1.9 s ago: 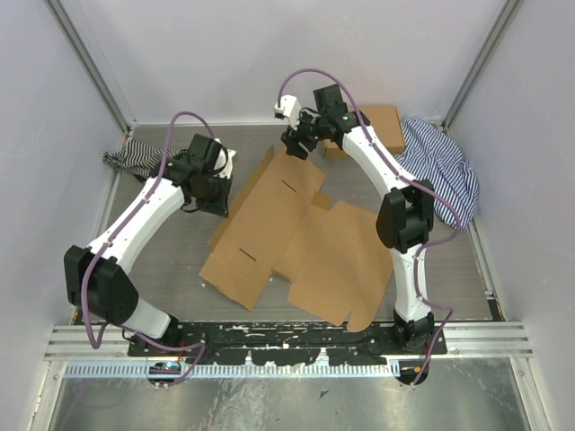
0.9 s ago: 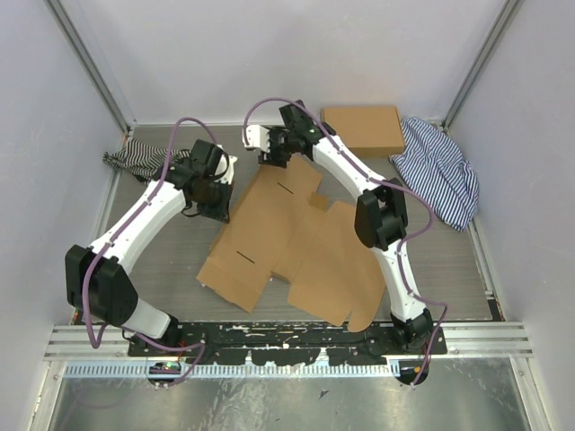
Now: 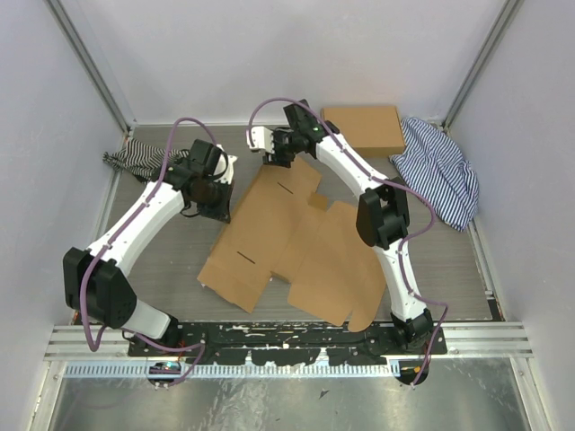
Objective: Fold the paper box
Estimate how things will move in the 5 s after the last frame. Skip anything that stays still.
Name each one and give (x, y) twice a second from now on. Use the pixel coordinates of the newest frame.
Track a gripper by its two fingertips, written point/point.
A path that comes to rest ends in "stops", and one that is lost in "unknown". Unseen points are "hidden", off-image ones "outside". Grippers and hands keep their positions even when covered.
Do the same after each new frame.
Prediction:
unfolded brown cardboard box: (296, 244) (299, 243) (306, 244) (307, 248) (296, 246) (290, 246) (301, 233) (307, 229) (309, 230) (309, 234) (309, 238)
robot's left gripper: (228, 220)/(228, 220) (229, 220)/(229, 220) (232, 223)/(232, 223) (232, 227)/(232, 227) (224, 221)/(224, 221) (221, 188)/(221, 188) (237, 177)/(237, 177) (238, 194)/(238, 194) (240, 196)/(240, 196) (243, 203)/(243, 203) (241, 205)/(241, 205)
robot's right gripper: (268, 164)/(267, 149) (263, 162)/(261, 149) (267, 166)/(266, 157) (272, 170)/(271, 167) (274, 165)/(274, 163) (278, 156)/(278, 154) (276, 151)/(276, 150) (306, 140)/(323, 129) (287, 143)/(297, 123) (284, 150)/(289, 126) (285, 154)/(286, 144)

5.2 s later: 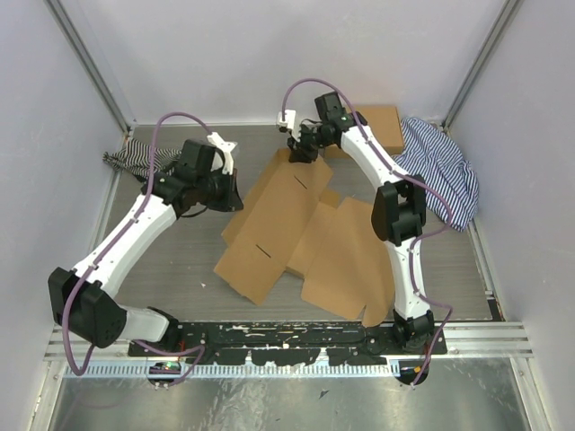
unfolded brown cardboard box: (309, 239) (307, 237) (311, 243) (312, 246) (306, 244) (300, 250) (296, 257) (293, 262) (291, 266) (291, 269) (291, 271)
robot's left gripper: (241, 206)/(241, 206) (235, 196)/(242, 197) (205, 183)/(227, 181) (218, 201)/(236, 199) (219, 211)/(233, 211) (226, 210)/(226, 210) (231, 204)/(232, 204) (236, 208)/(242, 206) (233, 210)/(241, 206) (224, 211)/(239, 205) (227, 183)/(245, 179)
robot's right gripper: (289, 161)/(289, 157) (281, 162)/(281, 162) (290, 179)/(291, 179) (296, 174)/(296, 174) (295, 169)/(296, 169) (301, 171)/(301, 171) (309, 181)/(310, 181) (311, 191)/(312, 191) (310, 193)/(311, 193) (315, 192)/(316, 192) (317, 196)/(317, 196)

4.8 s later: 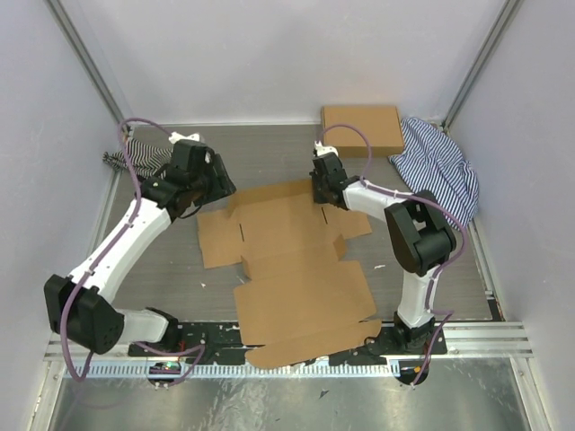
robot's left gripper: (215, 195)/(234, 188) (241, 181)/(260, 181) (248, 179)/(265, 182) (253, 192)/(264, 195) (261, 204)/(264, 205) (261, 204)/(262, 205) (262, 207)/(263, 207) (262, 207)/(263, 207) (262, 207)/(263, 207) (260, 208)/(260, 208) (251, 197)/(251, 197)
robot's right gripper: (318, 196)/(318, 196) (314, 195)/(314, 195) (312, 196)/(313, 196) (311, 197)/(312, 197) (305, 199)/(313, 197) (313, 199)/(322, 198) (360, 197)/(373, 201) (357, 215)/(370, 219) (356, 218)/(367, 221) (359, 217)/(361, 217) (353, 209)/(358, 210)

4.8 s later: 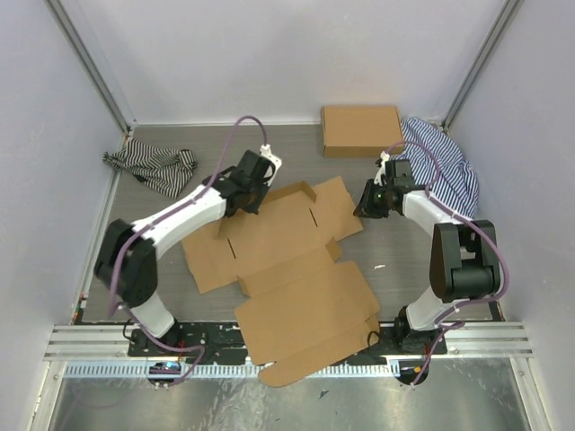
unfolded brown cardboard box: (286, 277) (300, 266) (303, 275) (292, 285) (297, 287) (304, 289) (308, 290) stops
robot's left gripper: (252, 203)/(252, 203) (260, 211)/(260, 211) (267, 228)/(267, 228) (260, 232)/(260, 232) (265, 231)/(265, 231) (277, 240)/(277, 240) stops
robot's right gripper: (355, 213)/(358, 214) (356, 202)/(364, 204) (375, 202)/(385, 205) (369, 200)/(378, 203) (368, 184)/(375, 186) (344, 182)/(349, 182) (346, 205)/(351, 205) (344, 221)/(350, 221) (334, 230)/(344, 227) (330, 235)/(341, 231) (325, 238)/(337, 233)

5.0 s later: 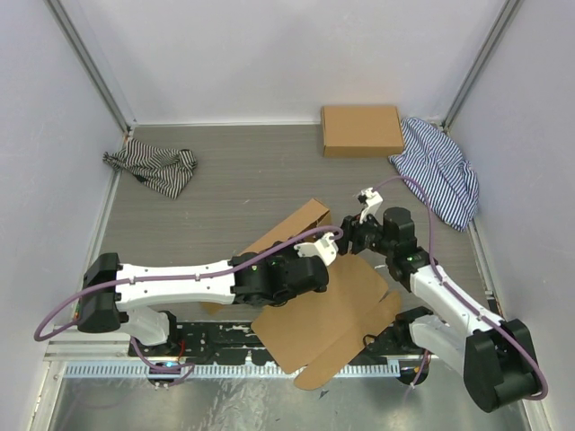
unfolded brown cardboard box: (307, 293) (307, 292) (306, 290) (306, 289) (301, 282) (303, 272) (305, 271) (304, 272) (305, 273) (303, 277) (302, 281)
robot's left gripper: (279, 244)/(279, 244) (278, 243)/(278, 243) (278, 243)/(278, 243) (279, 244)/(279, 244) (278, 241)/(280, 243) (229, 216)/(254, 227) (206, 200)/(233, 203) (186, 201)/(206, 194) (200, 206)/(212, 199) (181, 207)/(193, 197) (208, 197)/(214, 191)
robot's right gripper: (324, 238)/(336, 233) (316, 239)/(330, 231) (315, 234)/(326, 227) (318, 226)/(322, 224) (320, 222)/(321, 222) (337, 217)/(337, 217) (346, 222)/(347, 222) (354, 225)/(354, 225) (353, 227)/(354, 227) (352, 230)/(352, 230) (349, 233)/(350, 233)

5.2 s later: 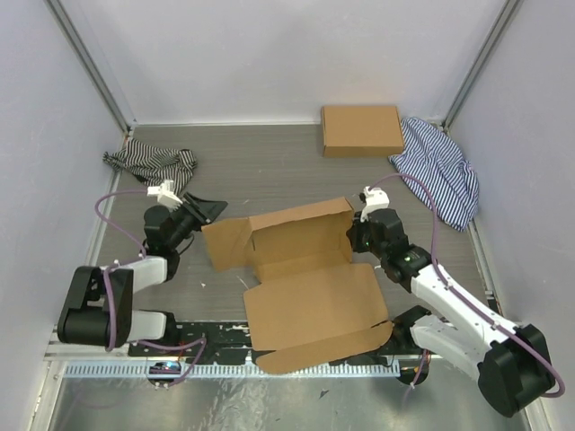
robot's left gripper: (221, 204)/(225, 201) (224, 226)/(231, 225) (222, 228)/(227, 226) (219, 230)/(230, 223) (205, 215)/(217, 207) (186, 217)/(198, 204) (210, 220)/(217, 210) (228, 230)/(235, 227) (231, 247)/(242, 247) (245, 252)/(257, 255) (244, 251)/(256, 254)

